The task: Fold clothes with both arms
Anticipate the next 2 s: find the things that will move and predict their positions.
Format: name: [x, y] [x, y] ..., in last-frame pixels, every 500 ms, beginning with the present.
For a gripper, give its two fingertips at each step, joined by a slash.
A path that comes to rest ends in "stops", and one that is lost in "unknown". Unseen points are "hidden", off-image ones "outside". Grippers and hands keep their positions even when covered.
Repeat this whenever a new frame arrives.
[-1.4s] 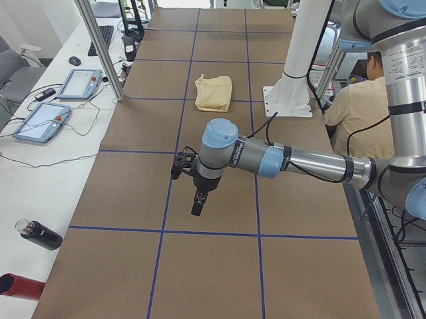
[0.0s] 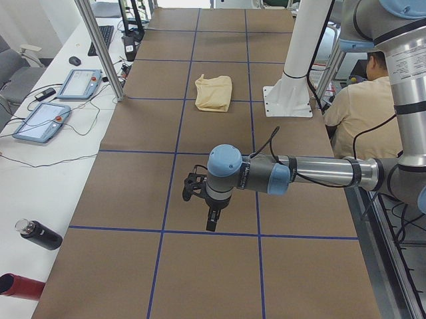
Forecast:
robot's left gripper: [211, 227]/[217, 204] [211, 228]/[216, 205] [213, 232]/[218, 208] [216, 234]/[220, 210] [215, 235]/[219, 210]

